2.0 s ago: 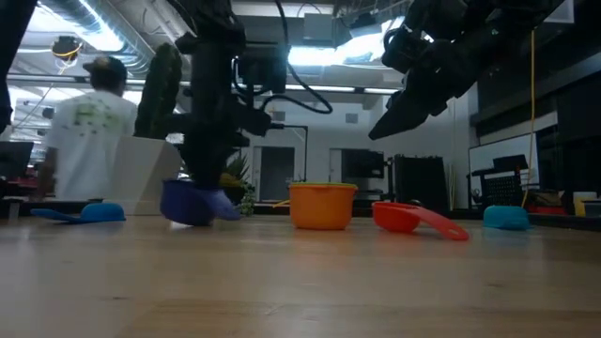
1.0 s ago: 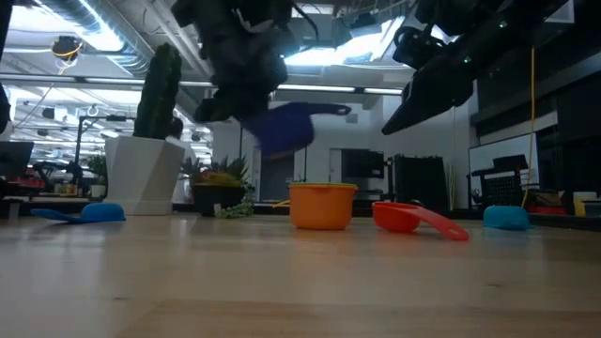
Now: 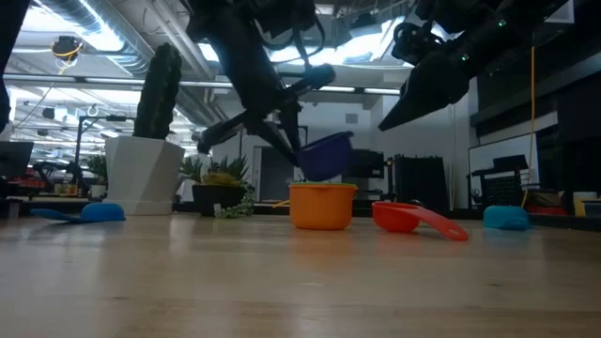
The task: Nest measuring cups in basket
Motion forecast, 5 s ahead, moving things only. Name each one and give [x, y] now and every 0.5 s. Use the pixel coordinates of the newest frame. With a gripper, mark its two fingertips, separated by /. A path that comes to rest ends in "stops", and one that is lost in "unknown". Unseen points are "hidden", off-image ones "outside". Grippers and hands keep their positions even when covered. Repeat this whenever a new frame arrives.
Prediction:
purple measuring cup: [325, 157] [321, 181] [320, 194] [320, 197] [322, 197] [326, 196] [311, 198] stops
orange measuring cup: [321, 206] [320, 206] [320, 206] [320, 206] [322, 205] [325, 205] [311, 205] stops
robot's left gripper: [301, 165]/[302, 164] [296, 172]/[303, 168] [289, 175]/[300, 170] [279, 176]/[288, 174] [289, 209]/[298, 207] [312, 206]/[320, 203] [308, 206]/[316, 203] [307, 174]/[314, 171] [308, 155]/[314, 152] stops
robot's right gripper: [382, 139]/[381, 139] [382, 139]/[381, 139] [383, 140]/[382, 140] [391, 165]/[390, 167] [389, 188]/[388, 187] [351, 206]/[355, 202] [348, 201]/[349, 198] [353, 144]/[359, 145] [336, 163]/[344, 168] [333, 200]/[343, 204] [336, 215]/[344, 218]

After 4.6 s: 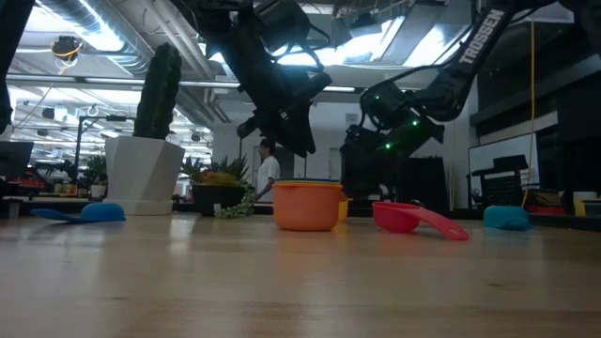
yellow measuring cup: [325, 207] [328, 206] [334, 194] [356, 140] [377, 86] [364, 74] [359, 57] [358, 55] [358, 55] [357, 54] [347, 67]
robot's left gripper: [308, 155]/[314, 152] [308, 155]/[314, 152] [308, 150]/[315, 147] [293, 87]/[298, 83] [294, 64]/[298, 58] [307, 52]/[311, 41] [319, 30]/[323, 17] [325, 19]/[329, 5] [326, 16]/[326, 15] [326, 17]/[326, 16] [321, 27]/[321, 26]
robot's right gripper: [334, 206]/[344, 209] [337, 215]/[343, 218] [341, 211]/[343, 211] [375, 148]/[376, 148] [393, 102]/[394, 103] [379, 92]/[380, 94] [374, 78]/[375, 81] [373, 77]/[375, 79] [373, 77]/[375, 79] [373, 77]/[375, 82] [373, 77]/[377, 86]

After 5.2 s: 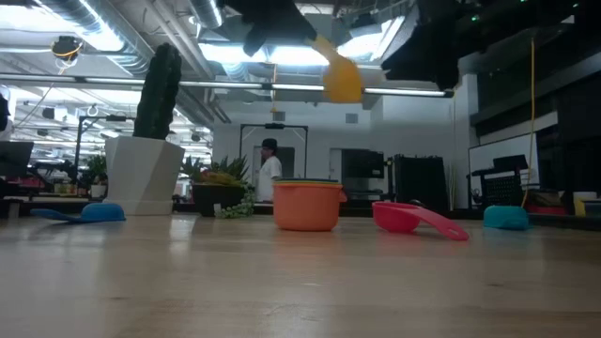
yellow measuring cup: [340, 76] [336, 94] [333, 112] [323, 129] [310, 145] [304, 156] [304, 160] [304, 160] [304, 165] [302, 180] [301, 187]
robot's left gripper: [316, 36]/[316, 36] [307, 20]/[307, 20] [298, 49]/[298, 48] [290, 80]/[290, 80] [286, 88]/[286, 85] [287, 107]/[290, 97] [285, 129]/[289, 122] [307, 89]/[310, 81] [303, 83]/[306, 74] [279, 131]/[283, 129] [277, 133]/[280, 131]
robot's right gripper: [384, 78]/[388, 86] [422, 93]/[423, 99] [406, 126]/[409, 132] [397, 155]/[400, 160] [387, 163]/[390, 168] [386, 164]/[390, 168] [384, 158]/[386, 164] [385, 154]/[386, 160] [382, 152]/[383, 157] stops

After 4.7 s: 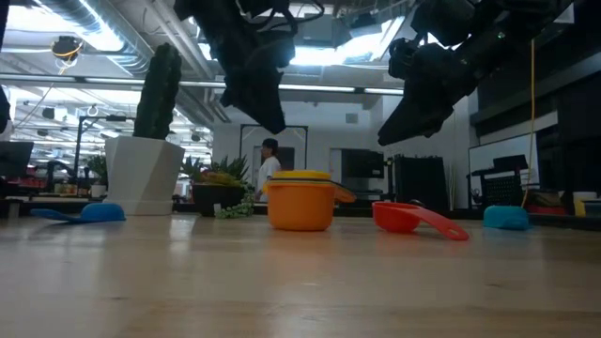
robot's left gripper: [279, 132]/[283, 130] [261, 140]/[264, 138] [248, 190]/[250, 191] [278, 189]/[282, 190] [313, 174]/[317, 173] [293, 176]/[298, 178] [293, 182]/[296, 183] [312, 174]/[316, 173] [295, 172]/[300, 173] [294, 188]/[298, 189] [308, 184]/[312, 184]
robot's right gripper: [380, 148]/[380, 154] [380, 149]/[380, 154] [374, 172]/[375, 176] [348, 199]/[350, 201] [339, 197]/[342, 200] [348, 176]/[350, 180] [338, 198]/[340, 200] [330, 190]/[333, 193] [347, 192]/[349, 195] [328, 197]/[331, 200] [328, 198]/[331, 201]

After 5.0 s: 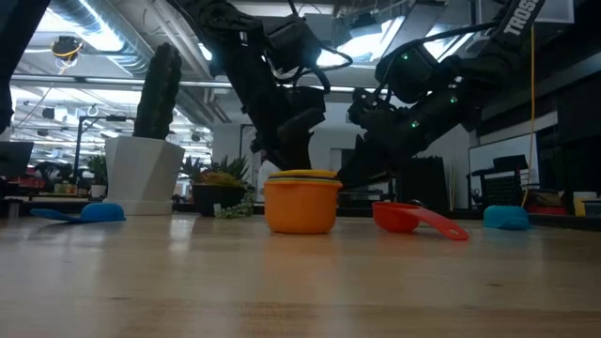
robot's left gripper: [308, 184]/[312, 184] [273, 175]/[277, 176] [299, 185]/[304, 185] stops
robot's right gripper: [328, 198]/[331, 201] [339, 200]/[341, 202] [328, 208]/[331, 210] [356, 203]/[357, 205] [466, 190]/[463, 193] [497, 209]/[499, 207] [516, 232]/[520, 228] [496, 222]/[499, 220] [494, 224]/[497, 219] [506, 245]/[507, 237] [502, 237]/[503, 236]

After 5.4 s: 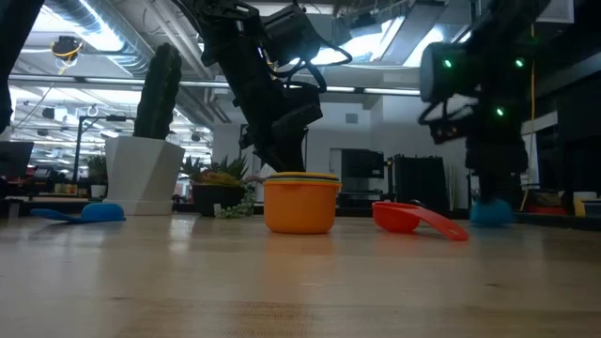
teal measuring cup: [491, 212] [417, 145] [343, 77] [314, 75] [307, 117] [305, 138] [304, 142] [304, 144] [300, 147] stops
robot's left gripper: [298, 183]/[303, 183] [298, 140]/[303, 138] [257, 74]/[260, 69] [250, 54]/[252, 48] stops
robot's right gripper: [486, 214]/[486, 214] [419, 142]/[420, 142] [365, 38]/[364, 40] [343, 32]/[343, 34] [331, 80]/[330, 82] [327, 105]/[326, 106] [326, 106]/[326, 110] [325, 109]/[325, 113] [322, 121]/[322, 125] [322, 122]/[322, 126] [321, 127]/[321, 131]

